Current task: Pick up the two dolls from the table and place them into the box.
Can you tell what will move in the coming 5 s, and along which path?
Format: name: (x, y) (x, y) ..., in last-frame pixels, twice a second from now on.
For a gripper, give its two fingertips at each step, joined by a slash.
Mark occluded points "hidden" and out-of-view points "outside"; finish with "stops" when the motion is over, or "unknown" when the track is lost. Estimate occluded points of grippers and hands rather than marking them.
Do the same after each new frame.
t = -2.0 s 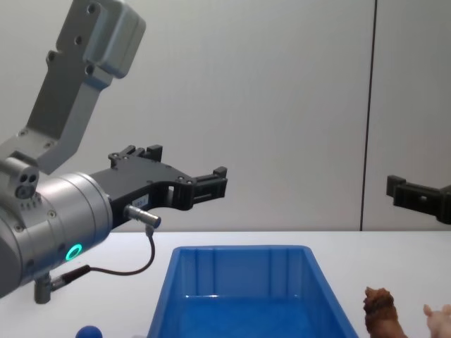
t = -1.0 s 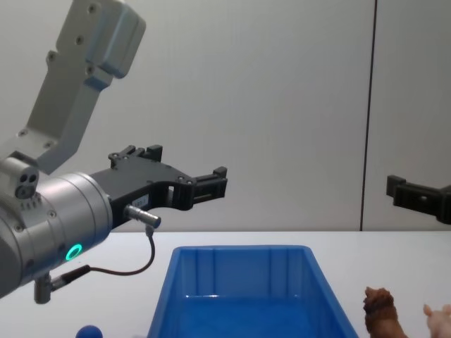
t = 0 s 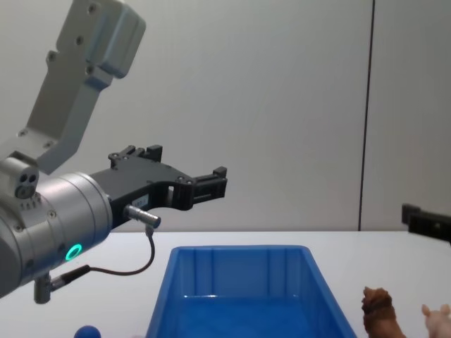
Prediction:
pink toy pig: (443, 328) (443, 328) (443, 328) (443, 328) (444, 322) (444, 284) (409, 238) (330, 222) (280, 314) (271, 337) (271, 337)
robot's right gripper: (404, 215)/outside (418, 265)/outside (418, 315)/outside outside outside outside (397, 257)/(420, 250) (317, 240)/(338, 233) (246, 244)/(286, 230) (261, 246)/(314, 230) (318, 256)/(375, 240)

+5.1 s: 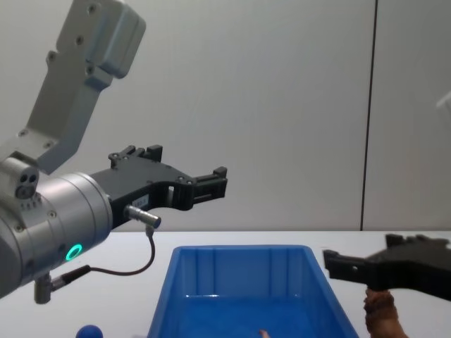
pink toy pig: (271, 337) (271, 337) (271, 337) (271, 337) (271, 337) (271, 337) (266, 337) (240, 337) (235, 337) stops
brown toy lion: (385, 324) (385, 324) (385, 324) (386, 323) (390, 311) (377, 258) (328, 228) (274, 299) (263, 313) stops
robot's left gripper: (158, 154)/(218, 176) (158, 154)/(218, 176) (158, 154)/(218, 176) (158, 154)/(218, 176) (158, 154)/(218, 176) (158, 154)/(218, 176) (158, 154)/(218, 176) (158, 154)/(218, 176) (158, 154)/(218, 176) (158, 154)/(218, 176) (150, 163)/(210, 185)
robot's right gripper: (328, 262)/(386, 246) (356, 299)/(417, 283) (359, 337)/(422, 321) outside outside (374, 290)/(391, 285) (320, 242)/(336, 237) (262, 249)/(299, 237) (283, 252)/(337, 238) (341, 248)/(401, 237) (367, 247)/(430, 238)

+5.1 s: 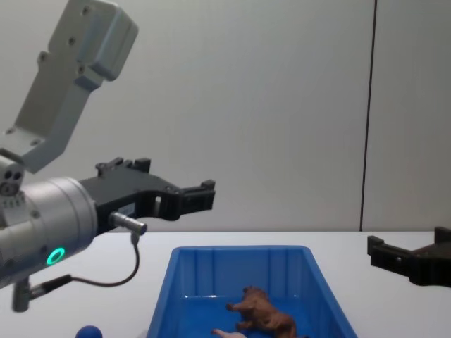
blue toy duck: (89, 337) (89, 337) (89, 337) hidden (87, 336) (88, 333) (104, 302) (160, 237) (188, 266) (202, 304) (206, 311)
robot's left gripper: (146, 167)/(206, 189) (101, 205)/(164, 223) (70, 264)/(134, 280) (58, 310)/(121, 327) (64, 323)/(107, 336) (78, 331)/(97, 337) (97, 286)/(110, 291) (157, 217)/(166, 220) (214, 183)/(245, 194) (226, 170)/(282, 190) (233, 167)/(291, 187)
robot's right gripper: (370, 247)/(433, 238) (376, 247)/(440, 238) stops

